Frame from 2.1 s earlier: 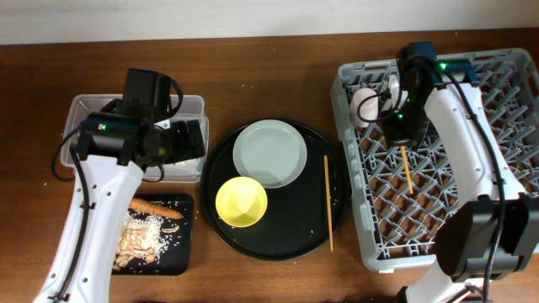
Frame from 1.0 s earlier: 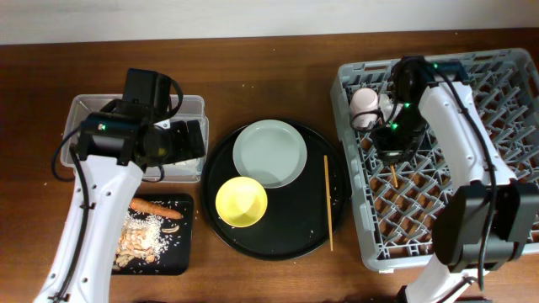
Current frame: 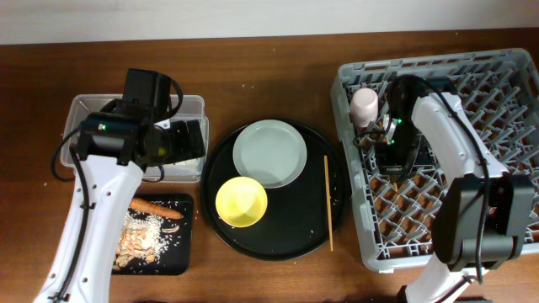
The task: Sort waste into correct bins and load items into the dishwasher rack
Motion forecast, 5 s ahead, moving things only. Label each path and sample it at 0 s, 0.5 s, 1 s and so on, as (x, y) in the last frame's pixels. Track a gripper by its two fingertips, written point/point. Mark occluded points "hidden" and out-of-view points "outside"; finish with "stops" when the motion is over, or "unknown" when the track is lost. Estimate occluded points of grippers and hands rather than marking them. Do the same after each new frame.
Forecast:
wooden chopstick: (388, 146) (387, 156) (385, 164) stops
wooden chopstick: (328, 203) (328, 203) (328, 203) (328, 203) (328, 203) (330, 197) (386, 167) (396, 160) (391, 162) stops
robot's right gripper: (393, 181)/(393, 181) (397, 176)/(397, 176) (392, 174)/(417, 175) (333, 159)/(349, 161) (320, 186)/(332, 186) (327, 194)/(328, 194) (385, 151)/(385, 151) (400, 148)/(401, 148) (390, 142)/(408, 141) (389, 131)/(399, 130) (392, 134)/(393, 134)

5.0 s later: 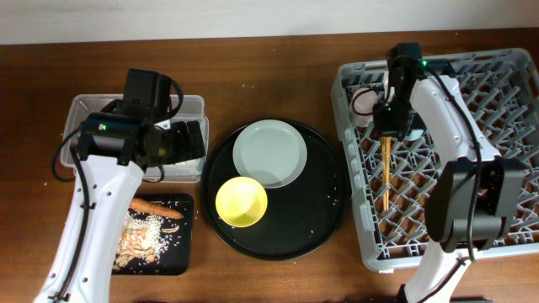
yellow bowl: (242, 202) (242, 202) (242, 202) (242, 202) (242, 203) (273, 192) (346, 161) (382, 154) (394, 164) (405, 175) (409, 178)
robot's left gripper: (150, 155)/(196, 144) (150, 155)/(196, 144) (144, 139)/(190, 128) (20, 195)/(60, 157) stops
robot's right gripper: (390, 134)/(391, 134) (363, 130)/(372, 130) (254, 178)/(262, 174) (210, 214)/(222, 201) (223, 216)/(227, 212) (242, 195)/(243, 195) (372, 137)/(372, 137) (382, 146)/(382, 146) (429, 153)/(433, 160) (433, 149)/(433, 150) (414, 180)/(414, 180)

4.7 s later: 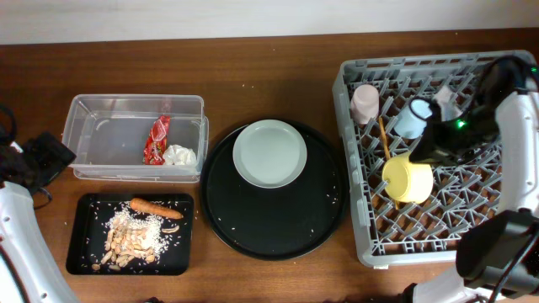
pale grey plate: (269, 153) (269, 153) (269, 153) (269, 153) (269, 153) (267, 155) (321, 118) (473, 94) (472, 90) (462, 92) (470, 88)
robot's right gripper: (409, 159)/(409, 159) (417, 172)/(417, 172) (323, 140)/(332, 140) (305, 133)/(320, 135) (301, 151)/(315, 152) (301, 153)/(301, 153) (368, 108)/(368, 108) (534, 91)/(534, 91) (516, 65)/(517, 65) (501, 64)/(501, 64) (515, 57)/(515, 56)

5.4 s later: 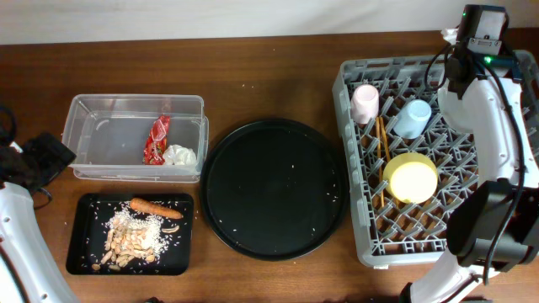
robot's left gripper: (21, 195)/(61, 156) (21, 195)/(61, 156) (21, 195)/(61, 156) (21, 195)/(61, 156) (21, 195)/(61, 157) (20, 194)/(61, 156) (20, 194)/(61, 156) (20, 194)/(61, 156) (31, 182)/(76, 146) (74, 197)/(127, 172) (115, 199)/(154, 182)
robot's right gripper: (498, 70)/(500, 69) (428, 77)/(463, 51) (328, 83)/(368, 78) (319, 73)/(365, 63) (432, 197)/(497, 184) (387, 173)/(436, 166) (370, 185)/(413, 179) stops

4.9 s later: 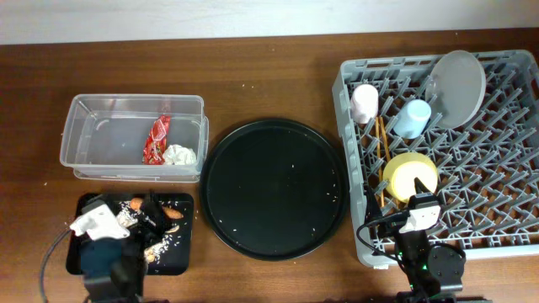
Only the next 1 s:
robot's left gripper: (110, 213)/(150, 191) (134, 198)/(172, 188) (140, 192)/(186, 193)

